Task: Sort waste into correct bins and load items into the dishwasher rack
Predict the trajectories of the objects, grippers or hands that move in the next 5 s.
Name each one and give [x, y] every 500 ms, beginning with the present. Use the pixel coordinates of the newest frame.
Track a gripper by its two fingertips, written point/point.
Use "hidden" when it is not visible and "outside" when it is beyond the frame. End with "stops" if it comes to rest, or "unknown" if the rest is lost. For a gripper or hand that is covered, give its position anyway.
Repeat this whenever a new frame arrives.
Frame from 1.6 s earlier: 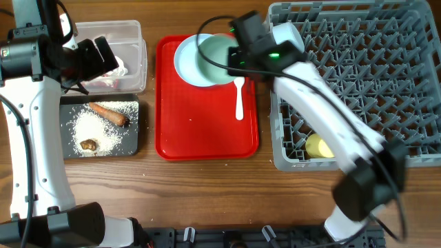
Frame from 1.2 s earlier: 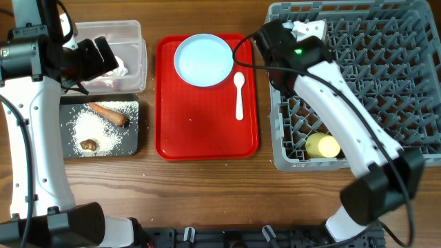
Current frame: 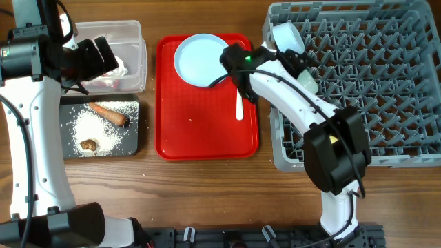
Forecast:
pale green bowl: [302, 83] [297, 88] [294, 91] [294, 91] [294, 91] hidden hidden [294, 91] [294, 91] [294, 91] hidden
light blue plate: [203, 60] [203, 60] [203, 60] [203, 60] [197, 69] [198, 70] [270, 48] [359, 22] [342, 34] hidden hidden
robot's right gripper: [299, 77]/[311, 58] [271, 79]/[292, 54] [196, 64]/[223, 51] [218, 72]/[229, 74] [221, 80]/[227, 81] [226, 75]/[226, 75] [332, 33]/[333, 33] [386, 25]/[386, 25] [364, 35]/[364, 34] [327, 46]/[363, 28] [245, 47]/[270, 39]

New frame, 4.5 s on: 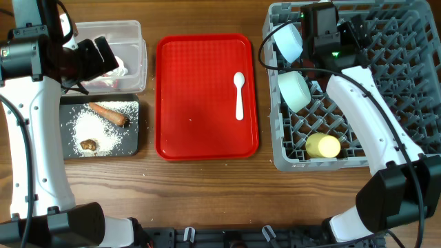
white plastic spoon: [239, 96] [239, 96] [239, 96] [239, 96] [240, 95] [236, 94] [255, 96] [307, 100] [342, 105] [328, 119] [328, 119]
robot's right gripper: [327, 46]/[363, 28] [245, 47]/[270, 39] [223, 74]/[243, 76] [229, 77]/[246, 81] [233, 77]/[245, 80] [236, 77]/[239, 78] [235, 81]/[236, 81] [299, 60]/[300, 60] [369, 96]/[370, 97] [357, 95]/[364, 111] [344, 86]/[378, 107]

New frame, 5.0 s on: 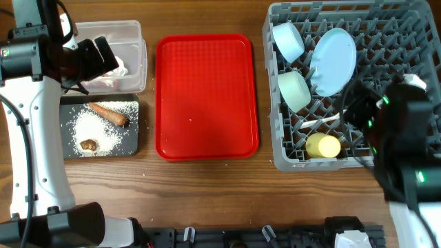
robot's left gripper: [77, 77]/[114, 60] [77, 77]/[114, 60] [77, 77]/[114, 60] [77, 77]/[114, 60] [77, 77]/[114, 60] [77, 77]/[114, 60] [72, 52]/[109, 35] [91, 57]/[133, 55] [111, 119]/[149, 122] [115, 127]/[152, 130] [117, 130]/[153, 132]
robot's right gripper: [344, 86]/[378, 107] [320, 117]/[356, 125] [316, 110]/[355, 107] [310, 125]/[347, 119] [307, 129]/[343, 123] stops

